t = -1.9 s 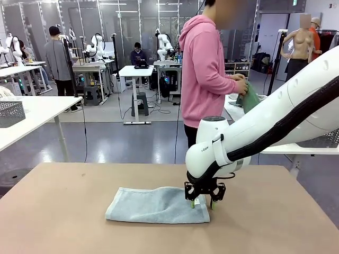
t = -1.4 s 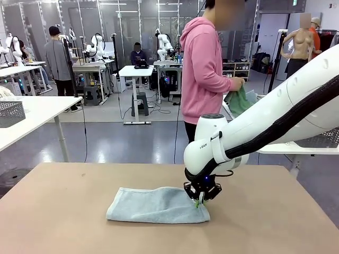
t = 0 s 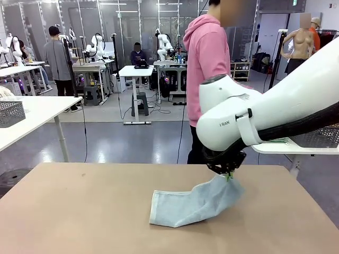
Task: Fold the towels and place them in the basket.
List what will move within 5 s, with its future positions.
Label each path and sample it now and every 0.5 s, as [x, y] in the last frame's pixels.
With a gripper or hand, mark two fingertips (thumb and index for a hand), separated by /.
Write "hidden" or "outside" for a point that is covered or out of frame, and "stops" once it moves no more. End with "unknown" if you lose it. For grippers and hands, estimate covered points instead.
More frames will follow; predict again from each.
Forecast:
light blue towel: [195, 204] [183, 207] [178, 207] stops
robot's right gripper: [230, 179]/[229, 180] [197, 184]/[195, 185] [171, 189]/[169, 190] [172, 191]/[162, 193] [171, 187]/[149, 190] [175, 187]/[151, 189] [173, 187]/[149, 189] [178, 181]/[154, 181] [185, 183]/[161, 182] [182, 181]/[157, 181] [182, 181]/[157, 181]

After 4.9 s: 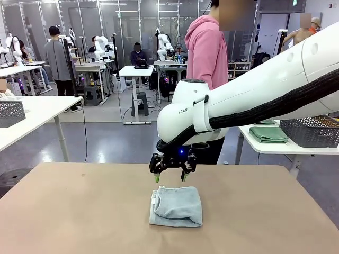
light blue towel: [176, 207] [176, 207] [176, 207] [176, 207] [176, 207] [176, 207] [172, 207] [169, 206] [174, 206] [179, 205] [222, 207]
green towel: [263, 122] hidden [249, 101] [248, 110] [246, 114] hidden hidden [266, 131] [267, 130] stops
hand on the left: outside outside [223, 136]/[218, 140] [219, 140]/[214, 143] [223, 134]/[220, 137] [253, 110]/[255, 114] outside outside outside [280, 123]/[283, 126] [269, 133]/[268, 139]
hand on the right: outside outside [247, 95]/[255, 94] [255, 105]/[260, 103] [250, 109]/[255, 109] [249, 103]/[254, 103] outside outside outside outside outside
robot's right gripper: [182, 181]/[157, 181] [206, 184]/[181, 178] [220, 198]/[201, 186] [211, 205]/[195, 192] [203, 206]/[189, 192] [193, 204]/[185, 194] [186, 201]/[180, 194] [183, 200]/[182, 199] [184, 200]/[183, 199] [190, 197]/[189, 196] [240, 201]/[239, 200]

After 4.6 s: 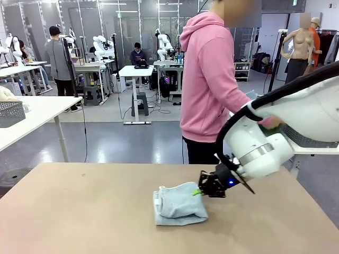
light blue towel: [180, 205] [232, 208] [281, 210] stops
light blue towel: [245, 99] [245, 99] [245, 99] [245, 99] [246, 100] [246, 101] [239, 108] [233, 114] [226, 121] [182, 132] [160, 137]
hand on the left: [280, 123]/[283, 126] [266, 135]/[265, 142] [212, 141]/[207, 145] [231, 138]/[225, 142] [221, 142]/[215, 147] [210, 147]/[205, 151] [213, 134]/[208, 139] [215, 122]/[212, 127] [218, 110]/[215, 115] [182, 109]/[179, 114] [146, 122]/[147, 127]
hand on the right: outside outside outside outside outside [229, 104]/[234, 103] [225, 104]/[230, 105] [221, 104]/[225, 107] [217, 104]/[220, 110] [185, 104]/[189, 107] [170, 111]/[174, 113]
robot's right gripper: [197, 197]/[196, 196] [252, 201]/[251, 200] [299, 203]/[295, 200] [308, 205]/[291, 196] [309, 203]/[288, 192] [309, 203]/[288, 192] [309, 203]/[288, 192] [316, 180]/[295, 171] outside/[320, 138] outside/[328, 107] outside/[335, 94]

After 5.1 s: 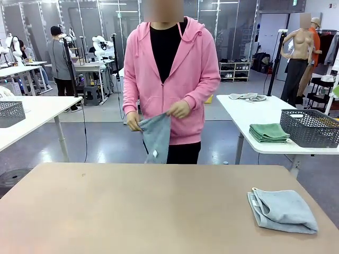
light blue towel: [156, 138] [154, 141] [145, 185] [145, 224] [151, 217] [153, 213] stops
hand on the left: [139, 125]/[141, 131] [118, 121]/[121, 128] [107, 146]/[108, 154] [110, 183]/[109, 195] [118, 175]/[119, 186] [120, 172]/[110, 176] [118, 159]/[117, 164] [145, 162]/[143, 167] [175, 152]/[172, 157] [206, 138]/[202, 143] [223, 135]/[218, 140]
hand on the right: [167, 113]/[172, 115] [180, 121]/[179, 125] [189, 152]/[193, 156] [192, 187]/[189, 194] [195, 177]/[193, 185] [192, 168]/[198, 174] [191, 142]/[193, 147] [191, 139]/[193, 143] outside outside outside
robot's left gripper: outside outside outside outside outside outside outside outside outside [34, 188]/[45, 160] [39, 195]/[51, 166]
robot's right gripper: outside/[335, 94] outside/[336, 93] outside/[336, 93] outside/[336, 93] outside/[336, 93] outside/[336, 93] outside/[336, 93] outside/[335, 93] [307, 109]/[295, 126] [251, 164]/[246, 189] [249, 177]/[246, 203]

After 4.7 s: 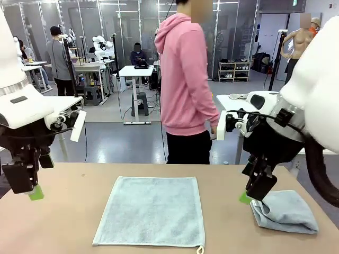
light gray towel: [248, 97] [248, 97] [248, 97] hidden [245, 98] [238, 100] [242, 100] [248, 100] [245, 107] [254, 99] [272, 79]
hand on the left: [218, 133]/[215, 138] [226, 137]/[221, 142] [233, 141]/[226, 145] outside [235, 102]/[230, 107] [240, 96]/[236, 101] [253, 84]/[253, 88] [258, 92]/[258, 96] [248, 105]/[245, 110] [258, 90]/[256, 95] [284, 61]/[286, 65]
hand on the right: outside outside outside outside outside outside [242, 75]/[246, 72] [245, 74]/[249, 72] [238, 84]/[241, 84] [243, 79]/[246, 79] [261, 59]/[264, 56]
robot's left gripper: [38, 197]/[50, 167] [40, 195]/[51, 167] [48, 207]/[60, 178] [75, 228]/[83, 200] [89, 243]/[98, 216] [87, 249]/[97, 223] outside/[98, 230] outside/[102, 230] [98, 252]/[104, 233] [101, 249]/[104, 238] [103, 244]/[103, 242]
robot's right gripper: [247, 176]/[243, 202] [248, 177]/[246, 202] [240, 184]/[238, 210] [218, 208]/[219, 235] [213, 222]/[214, 247] [209, 227]/[211, 252] [204, 233]/outside [203, 234]/outside [202, 236]/outside [202, 244]/[202, 247] [201, 240]/[201, 245]

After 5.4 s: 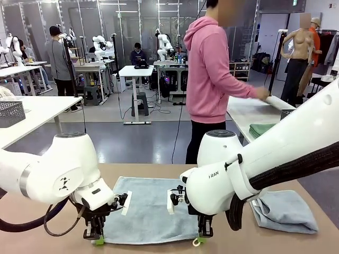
light blue towel: [151, 212] [151, 212] [152, 208] [154, 206] [155, 205] [155, 205] [155, 205] [155, 206] [155, 204] [155, 201] [156, 200]
light gray towel: [262, 104] [254, 110] hidden hidden [255, 114] [255, 114] [255, 114] hidden hidden hidden hidden
hand on the left: [268, 94]/[268, 99] [244, 105]/[244, 110] outside outside [261, 111]/[264, 115] [265, 114]/[262, 118] outside outside outside outside outside
robot's left gripper: [102, 243]/[103, 241] [103, 232]/[104, 229] [107, 206]/[108, 204] [113, 187]/[114, 185] [116, 184]/[116, 183] [119, 183]/[119, 182] [119, 184]/[119, 183] [120, 192]/[120, 191] [119, 189]/[119, 188] [117, 187]/[117, 186] [121, 186]/[121, 179]
robot's right gripper: [201, 241]/[201, 244] [198, 232]/[198, 234] [196, 209]/[196, 211] [196, 197]/[196, 199] [199, 186]/[199, 188] [197, 185]/[197, 187] [197, 186]/[196, 188] [197, 191]/[196, 192] [197, 190]/[196, 192] [195, 187]/[195, 188] [197, 185]/[196, 190]

